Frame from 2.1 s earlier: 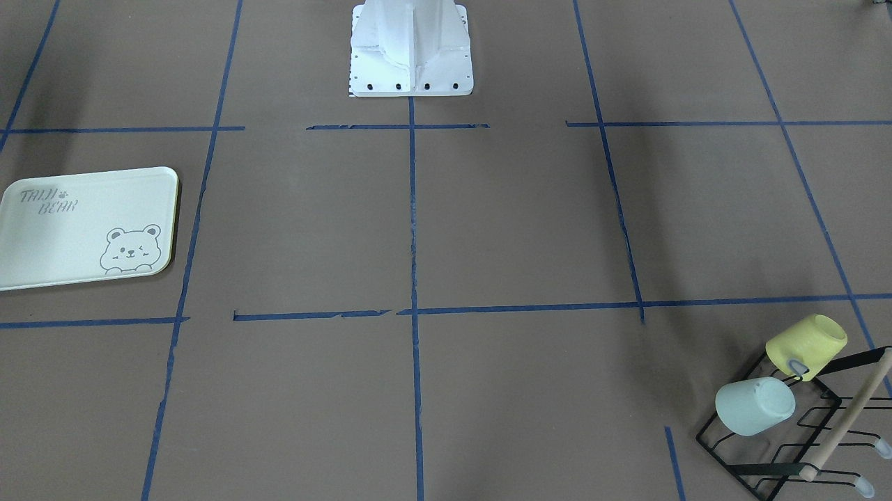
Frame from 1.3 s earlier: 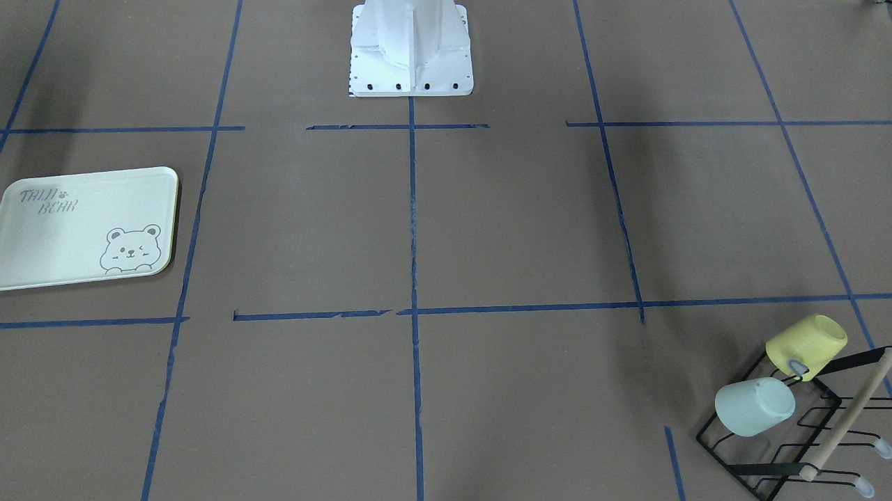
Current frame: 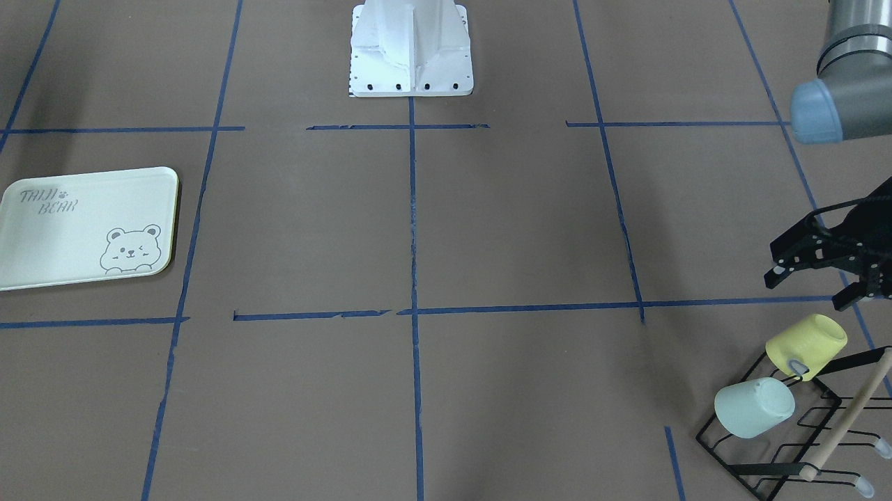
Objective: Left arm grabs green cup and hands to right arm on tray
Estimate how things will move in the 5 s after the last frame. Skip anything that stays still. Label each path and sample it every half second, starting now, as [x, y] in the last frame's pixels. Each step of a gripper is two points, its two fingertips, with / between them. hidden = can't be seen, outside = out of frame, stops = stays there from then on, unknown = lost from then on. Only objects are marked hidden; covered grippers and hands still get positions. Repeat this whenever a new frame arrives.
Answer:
pale green cup: [754, 406] [754, 406] [754, 406] [755, 406] [763, 397] [781, 374] [798, 352] [753, 321] [661, 282] [568, 244] [497, 190]
robot's left gripper: [833, 303]/[770, 283] [819, 371]/[751, 357] [815, 404]/[748, 391] [794, 404]/[731, 391] [780, 405]/[734, 396] [786, 407]/[740, 397] [826, 366]/[777, 354] [799, 316]/[751, 308] [696, 302]/[659, 297] [589, 261]/[558, 254] [502, 188]/[475, 175]
robot's right gripper: outside outside outside outside outside outside outside outside outside [39, 152]/[1, 174] [149, 121]/[127, 154]

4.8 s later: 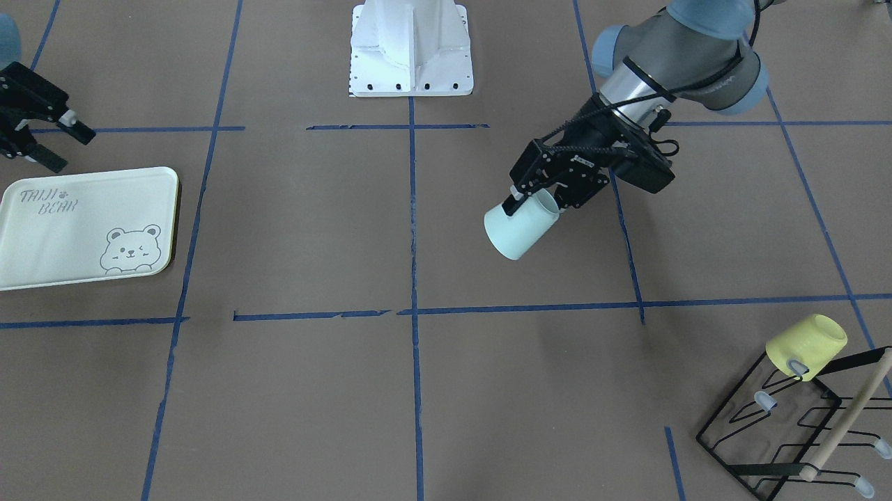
pale green cup: [521, 224] [471, 155] [420, 86] [401, 56] [391, 39] [386, 30] [385, 28] [386, 30] [387, 35] [387, 38] [386, 44]
robot's left gripper: [539, 225]/[510, 217] [470, 154]/[448, 136] [419, 95]/[406, 69] [403, 62]/[394, 33] [394, 48]/[386, 17] [391, 44]/[383, 15] [390, 43]/[382, 14] [390, 42]/[382, 12] [389, 38]/[381, 5] [400, 55]/[391, 14] [416, 99]/[404, 63]
robot's right gripper: [97, 143]/[68, 170] [179, 87]/[166, 129] [249, 37]/[249, 88] outside/[333, 47] outside/[355, 39] outside/[363, 39] outside/[376, 38] [381, 3]/[382, 28] [382, 20]/[382, 23] stops

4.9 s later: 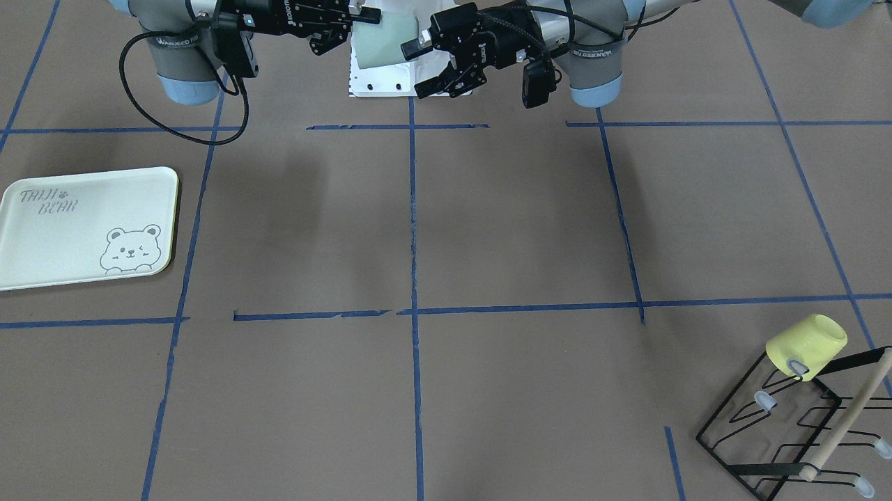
pale green cup: [386, 39] [384, 61] [341, 117] [282, 165] [178, 171] [74, 176] [13, 186] [13, 200] [37, 211] [68, 218] [67, 218]
robot's left gripper: [414, 92]/[402, 56] [438, 145]/[421, 117] [514, 217]/[479, 209] [619, 198]/[565, 199] [724, 159]/[660, 156] [881, 150]/[814, 143] outside outside/[890, 106] outside/[884, 104] stops
robot's right gripper: [383, 21]/[383, 23] [384, 39]/[384, 41] [365, 107]/[364, 108] [303, 162]/[301, 162] [188, 169]/[186, 169] [60, 173]/[57, 173] [25, 179]/[22, 180] [25, 196]/[22, 197] [44, 202]/[42, 203] [69, 209]/[59, 210] [90, 206]/[46, 212]

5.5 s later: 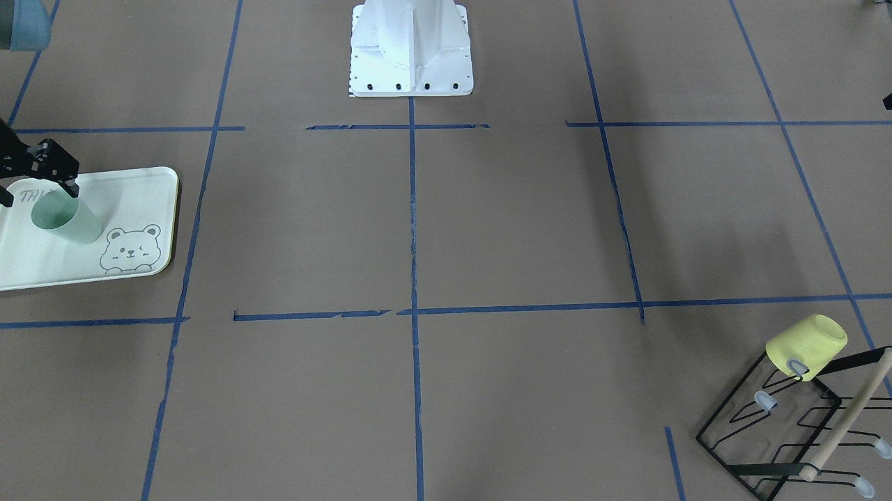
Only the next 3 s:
robot's right gripper: [78, 196]/[18, 206] outside outside stops

